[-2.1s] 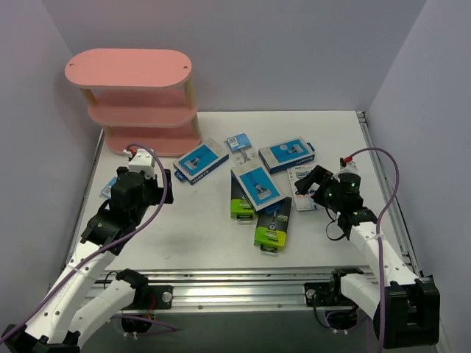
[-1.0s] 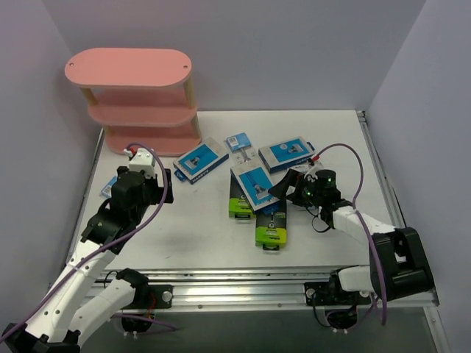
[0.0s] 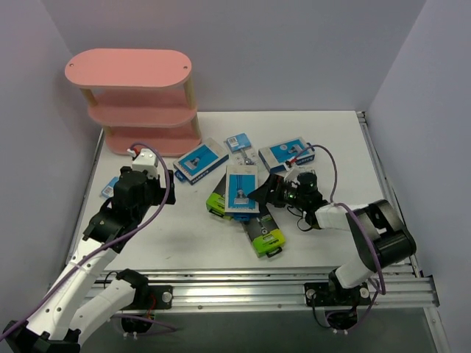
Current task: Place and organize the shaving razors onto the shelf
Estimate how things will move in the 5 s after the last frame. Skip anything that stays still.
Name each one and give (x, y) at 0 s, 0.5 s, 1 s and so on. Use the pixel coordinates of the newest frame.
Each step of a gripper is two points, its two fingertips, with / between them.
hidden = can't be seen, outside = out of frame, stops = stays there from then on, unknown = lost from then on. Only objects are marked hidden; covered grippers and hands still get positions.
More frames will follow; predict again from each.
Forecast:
blue Harry's razor box: (242, 190) (234, 187) (224, 172) (214, 150) (197, 142) (186, 148) (182, 156) (181, 160) (182, 163) (180, 168) (173, 179)
robot's left gripper: (146, 182)/(173, 184) (146, 182)/(173, 184) (145, 182)/(172, 184) (155, 179)/(178, 179) (176, 190)/(190, 185) (172, 184)/(183, 179) (169, 188)/(178, 183) (167, 190)/(172, 187) (165, 191)/(172, 187) (163, 191)/(168, 187) (148, 191)/(152, 186)
robot's right gripper: (248, 196)/(261, 198) (239, 194)/(246, 196) (232, 178)/(235, 180) (221, 159)/(224, 161) (205, 152)/(208, 154) (191, 161)/(194, 163) (189, 168)/(192, 170) (188, 171)/(190, 174) (188, 175)/(190, 178) (187, 178)/(188, 181) (193, 178)/(197, 188)

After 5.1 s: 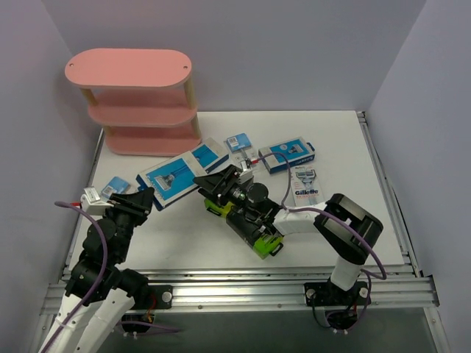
blue Harry's razor box: (172, 180) (158, 166) (146, 100) (108, 59) (81, 55) (81, 62) (79, 65) (77, 63) stops
robot's left gripper: (147, 192)/(151, 187) (134, 182)/(139, 176) (118, 113)/(122, 105) (82, 77)/(82, 68) (65, 81)/(62, 72) (73, 90)/(70, 81) (68, 90)/(65, 82) (67, 87)/(63, 79) (68, 86)/(64, 77) (69, 85)/(66, 76) (71, 87)/(65, 73)
robot's right gripper: (194, 179)/(199, 189) (211, 185)/(215, 194) (225, 185)/(235, 191) (233, 198)/(247, 203) (233, 206)/(248, 210) (232, 206)/(248, 211) (233, 207)/(248, 212) (234, 210)/(249, 215) stops

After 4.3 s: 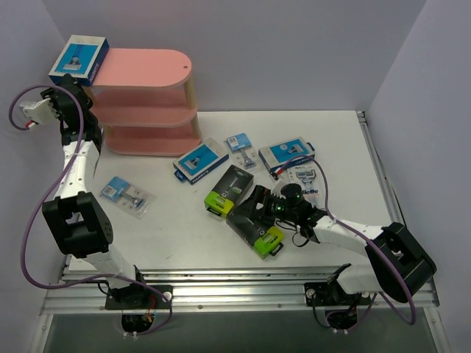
robot's left gripper: (69, 85)/(66, 76) (70, 86)/(65, 74) (74, 96)/(67, 74) (75, 98)/(70, 72) (76, 99)/(72, 74) (73, 104)/(70, 78) (60, 113)/(59, 86) (110, 135)/(110, 135) (158, 192)/(162, 188) (168, 203)/(173, 196) (173, 200)/(178, 194)
robot's right gripper: (234, 211)/(249, 216) (234, 211)/(249, 216) (235, 211)/(250, 216) (236, 211)/(250, 216) (237, 212)/(252, 217) (239, 213)/(253, 218) (242, 216)/(258, 221) (242, 210)/(260, 213) (241, 201)/(261, 205) (244, 195)/(264, 200) (253, 189)/(272, 196)

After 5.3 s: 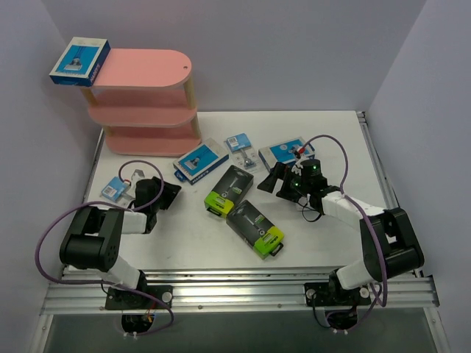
blue Harry's razor box: (201, 161) (201, 161) (201, 161) (201, 161) (199, 162) (194, 163) (188, 177) (184, 188) (182, 192) (177, 196) (175, 197)
robot's left gripper: (175, 194)/(179, 187) (175, 187)/(179, 180) (173, 181)/(178, 174) (175, 178)/(177, 174) (174, 177)/(174, 176) (168, 170)/(168, 170) (162, 179)/(163, 179) (159, 197)/(159, 196) (160, 204)/(160, 204) (163, 208)/(163, 208) (164, 211)/(164, 211)
robot's right gripper: (258, 186)/(277, 194) (264, 186)/(282, 193) (266, 187)/(283, 195) (267, 187)/(284, 195) (267, 188)/(284, 196) (267, 187)/(285, 194) (236, 192)/(252, 198) (198, 203)/(214, 212) (184, 196)/(197, 209) (178, 191)/(190, 206) (173, 196)/(186, 211)

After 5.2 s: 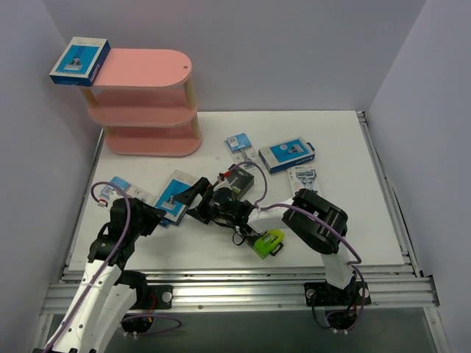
robot's left gripper: (160, 217)/(164, 212) (156, 234)/(160, 227) (154, 233)/(159, 226) (152, 229)/(157, 221) (153, 227)/(158, 220) (154, 225)/(159, 218) (156, 225)/(160, 218) (157, 224)/(160, 220) (158, 226)/(158, 226) (157, 221)/(157, 221) (157, 216)/(157, 216)
robot's right gripper: (174, 197)/(187, 211) (176, 197)/(189, 211) (182, 193)/(194, 207) (183, 192)/(195, 206) (183, 192)/(195, 206) (183, 193)/(195, 206) (184, 192)/(195, 206) (185, 192)/(195, 206) (185, 192)/(195, 206) (179, 200)/(191, 213) (175, 202)/(187, 216)

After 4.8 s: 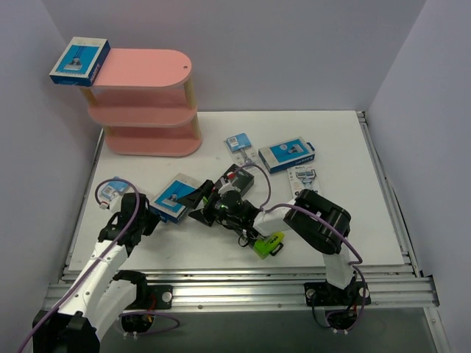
blue Harry's razor box: (176, 198) (172, 196) (169, 194) (170, 195) (176, 197) (181, 192) (185, 188) (191, 179) (194, 162) (197, 144) (189, 142)
blue Harry's razor box: (287, 154) (287, 154) (287, 154) (287, 154) (287, 154) (291, 152) (293, 150) (296, 148) stops
black and green razor box: (230, 190) (230, 190) (230, 190) (230, 190) (231, 189) (236, 185) (240, 182) (243, 179) stops
clear and blue razor blister pack: (243, 153) (243, 153) (243, 153) (243, 153) (243, 153) (245, 149) (247, 146) (249, 143) stops
robot's left gripper: (158, 218)/(158, 218) (157, 215)/(157, 215) (155, 213)/(155, 213) (155, 213)/(155, 213) (159, 213)/(159, 213) (162, 219)/(162, 219) (160, 224)/(164, 218) (165, 200)/(169, 190) (173, 197)/(174, 183) (177, 178)/(174, 163) (176, 177)/(174, 163)
robot's right gripper: (177, 202)/(189, 215) (172, 201)/(182, 215) (169, 200)/(178, 213) (167, 201)/(177, 214) (169, 203)/(177, 216) (182, 204)/(186, 210) (184, 203)/(188, 208) (194, 191)/(198, 195) (201, 167)/(206, 171) (199, 161)/(203, 165) (187, 163)/(192, 167)

